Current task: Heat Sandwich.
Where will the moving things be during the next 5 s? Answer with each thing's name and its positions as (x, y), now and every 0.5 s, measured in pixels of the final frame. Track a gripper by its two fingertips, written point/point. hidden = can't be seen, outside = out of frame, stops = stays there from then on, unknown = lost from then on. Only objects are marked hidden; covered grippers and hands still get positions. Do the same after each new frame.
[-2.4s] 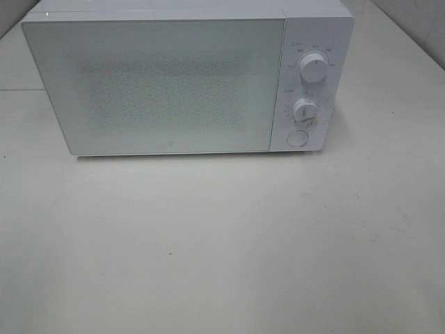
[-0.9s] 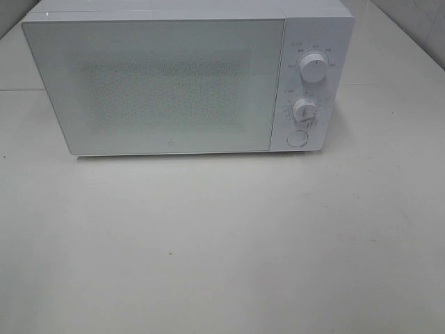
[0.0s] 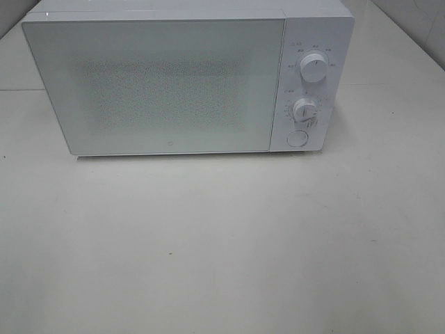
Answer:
black robot gripper: outside outside (428, 72)/(431, 57) (388, 112)/(392, 91) (348, 153)/(353, 125) (312, 189)/(320, 159) (304, 188)/(314, 162) (324, 179)/(322, 153) (338, 185)/(336, 153) (335, 174)/(334, 168) (327, 170)/(326, 164)

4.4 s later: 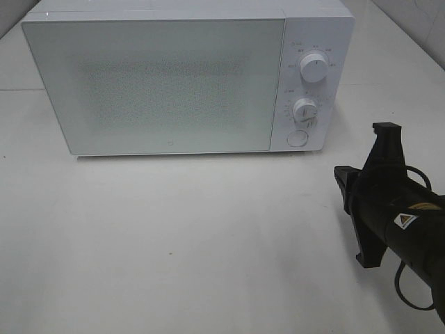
white microwave door: (161, 89) (161, 89) (161, 89) (161, 89) (161, 89) (161, 89) (148, 105) (125, 133) (102, 160) (90, 165) (89, 166)
black robot gripper: (337, 175)/(336, 169) (329, 171)/(328, 165) (314, 156)/(313, 151) (299, 144)/(299, 140) (296, 141)/(295, 137) (297, 139)/(297, 135) (297, 139)/(296, 135) (295, 140)/(294, 136) (293, 141)/(292, 136) (293, 141)/(293, 136) (297, 141)/(296, 134)

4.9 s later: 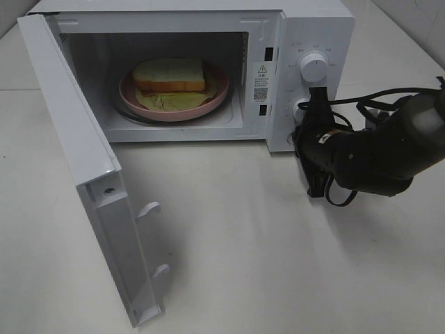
black robot gripper: (297, 138)/(296, 134) (298, 153)/(297, 131) (299, 169)/(298, 134) (332, 222)/(320, 184) (357, 224)/(352, 185) (359, 210)/(355, 190) (358, 218)/(366, 195) (351, 217)/(367, 193) (324, 191)/(339, 168) (274, 164)/(286, 142) (237, 143)/(245, 123)

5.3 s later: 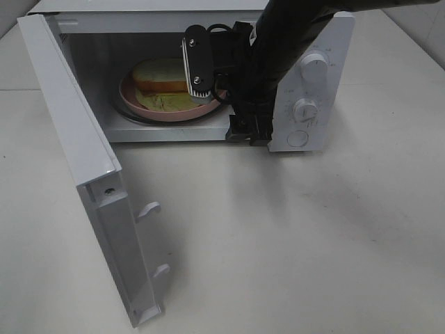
pink plate: (174, 92) (174, 92) (174, 92) (174, 92) (175, 91) (179, 88) (181, 86) (180, 88) (176, 92) (173, 99) (177, 108)
sandwich: (172, 84) (172, 84) (172, 84) (172, 84) (174, 84) (177, 82) (180, 80) (178, 81) (173, 83) (169, 89) (172, 97)
black robot gripper: (227, 137)/(233, 117) (206, 135)/(211, 112) (191, 128)/(196, 106) (185, 124)/(189, 103) (186, 121)/(188, 104) (189, 114)/(189, 107) (193, 111)/(193, 104) (193, 113)/(192, 106) (196, 114)/(195, 107) (203, 117)/(202, 110) (215, 123)/(214, 116)

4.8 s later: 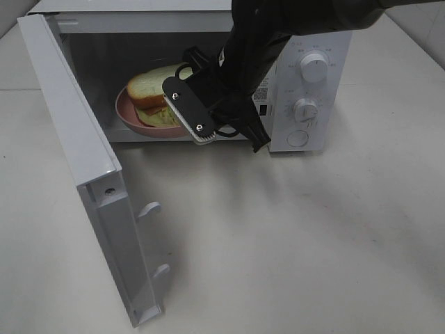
pink plate: (175, 106) (181, 111) (208, 122) (244, 142) (282, 159) (331, 163) (384, 156) (438, 151) (444, 159) (444, 159) (444, 167)
sandwich: (170, 95) (177, 99) (203, 113) (242, 133) (283, 150) (334, 155) (386, 147) (438, 139) (444, 146) (444, 148) hidden
black robot gripper: (209, 121)/(208, 114) (224, 125)/(222, 118) (257, 138)/(256, 131) (301, 161)/(299, 153) (346, 182)/(345, 174) (400, 188)/(399, 180) (438, 187)/(438, 179) (444, 181)/(444, 173) (444, 191)/(444, 183) (428, 186)/(428, 178) (442, 186)/(442, 178)

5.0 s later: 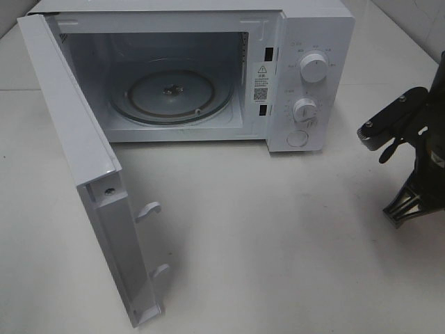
pink plate: (444, 167) (444, 180) (444, 191) (444, 201) (444, 205) stops
black robot gripper: (442, 186)/(442, 178) (444, 193)/(444, 185) (444, 202)/(444, 193) (444, 209)/(444, 201) (443, 214)/(444, 203) (440, 217)/(444, 202) (434, 220)/(444, 202) (430, 202)/(444, 182) (425, 186)/(442, 166) outside outside

